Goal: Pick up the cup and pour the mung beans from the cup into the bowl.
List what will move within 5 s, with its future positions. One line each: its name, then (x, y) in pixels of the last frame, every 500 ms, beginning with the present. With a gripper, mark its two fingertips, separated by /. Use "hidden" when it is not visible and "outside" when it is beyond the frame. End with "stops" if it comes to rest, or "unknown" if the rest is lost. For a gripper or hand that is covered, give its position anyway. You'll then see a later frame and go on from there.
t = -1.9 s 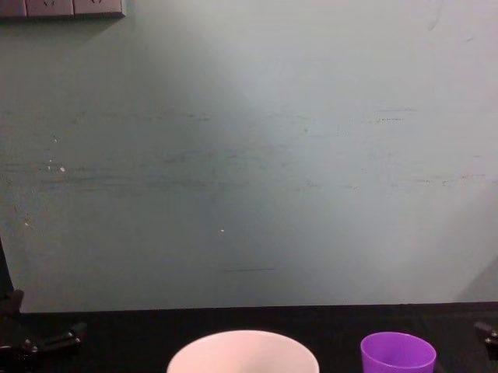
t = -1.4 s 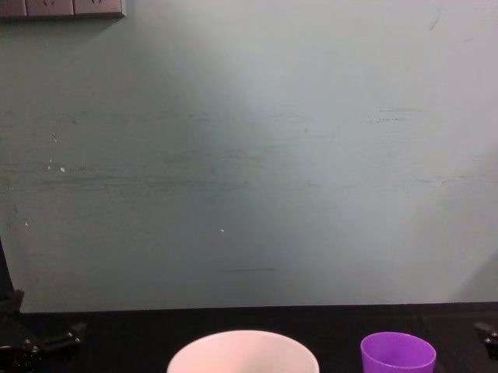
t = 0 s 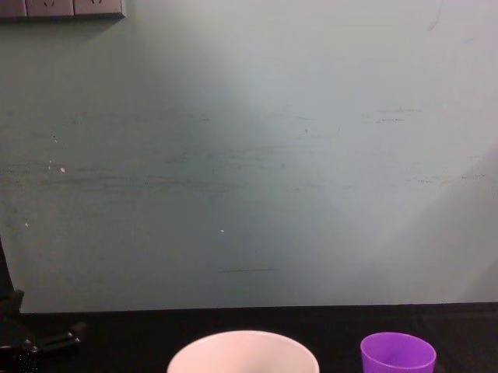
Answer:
purple plastic cup: (397, 371) (391, 371) (385, 371) (384, 371) (384, 371) (383, 371) (382, 367) (390, 322) (394, 302) stops
robot's right gripper: outside outside/(458, 367) outside/(421, 356) outside/(405, 357) outside/(392, 354) outside/(387, 353) (347, 369)/(383, 346) (358, 312)/(395, 292) (357, 288)/(394, 270) stops

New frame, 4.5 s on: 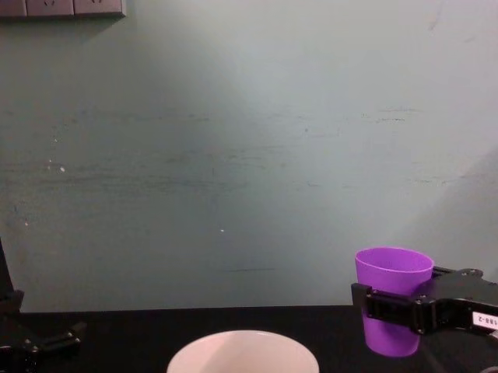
purple plastic cup: (394, 301) (393, 303) (393, 303) (393, 303) (393, 303) (393, 303) (393, 303) (393, 303) (393, 303) (393, 303) (375, 294)
robot's right gripper: (357, 291)/(394, 272) (357, 292)/(394, 273) (357, 292)/(394, 273) (357, 292)/(394, 273) (357, 292)/(394, 273) (357, 292)/(394, 273) (357, 292)/(394, 273) (357, 292)/(394, 273) (357, 292)/(394, 273) (357, 292)/(394, 273) (342, 289)/(379, 261)

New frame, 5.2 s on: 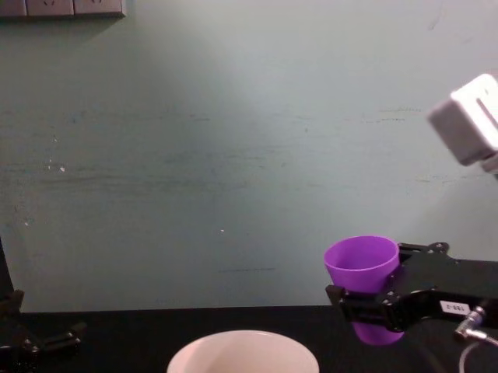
purple plastic cup: (368, 290) (341, 281) (321, 283) (300, 286) (296, 292) (292, 298) (287, 305) (285, 309) stops
mung beans: hidden hidden hidden hidden hidden hidden hidden (276, 329) (271, 333) (268, 336) (265, 336)
robot's right gripper: (332, 292)/(367, 258) (309, 296)/(337, 251) (288, 302)/(308, 250) (282, 317)/(292, 260) (280, 330)/(280, 270) (277, 329)/(271, 268) (279, 337)/(268, 277) (277, 343)/(262, 284) (279, 343)/(262, 284) (279, 343)/(261, 285) (278, 341)/(258, 284)

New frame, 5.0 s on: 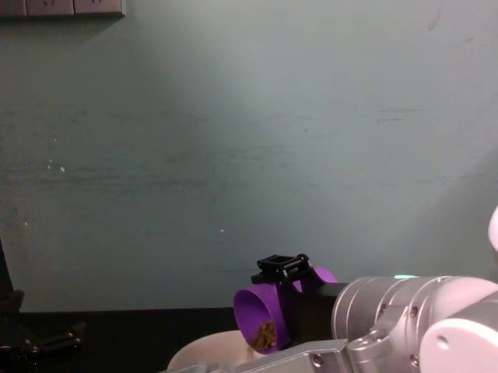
purple plastic cup: (282, 310) (282, 310) (281, 309) (281, 308) (281, 310) (280, 310) (278, 310) (275, 308) (272, 306) (271, 304) (284, 280)
mung beans: (265, 336) (264, 337) (263, 338) (264, 337) (263, 341) (262, 345) (259, 350) hidden hidden hidden hidden
robot's right gripper: (278, 341)/(258, 284) (276, 341)/(256, 284) (277, 340)/(256, 283) (278, 339)/(256, 283) (279, 340)/(255, 285) (278, 342)/(252, 288) (278, 340)/(247, 289) (278, 335)/(243, 288) (277, 334)/(239, 290) (276, 334)/(236, 290) (279, 312)/(248, 261)

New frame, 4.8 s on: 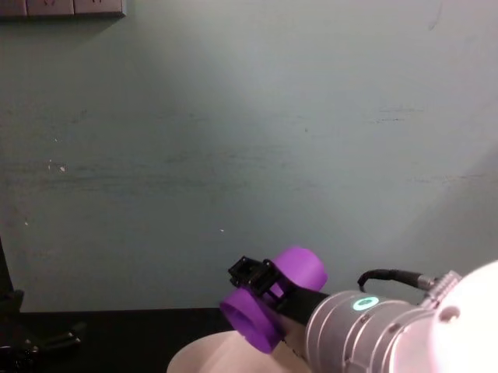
purple plastic cup: (273, 300) (301, 251) (322, 223) (345, 205) (361, 204) (361, 207) (368, 235) (379, 300) (379, 328) (378, 351) (377, 361)
robot's right gripper: (276, 327)/(239, 282) (294, 285)/(278, 229) (306, 258)/(314, 200) (317, 220)/(348, 177) (327, 214)/(364, 181) (327, 213)/(364, 180) (337, 235)/(374, 206) (347, 301)/(384, 282) (346, 328)/(383, 313) (346, 343)/(383, 325) (339, 352)/(389, 326)

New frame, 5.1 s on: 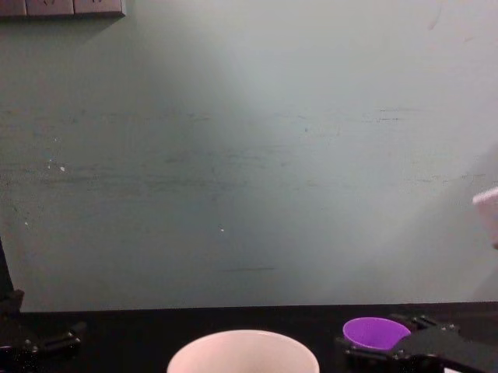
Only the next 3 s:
robot's right gripper: (339, 345)/(390, 320) (343, 296)/(396, 274) (417, 257)/(480, 248) (451, 308)/outside (445, 328)/outside stops

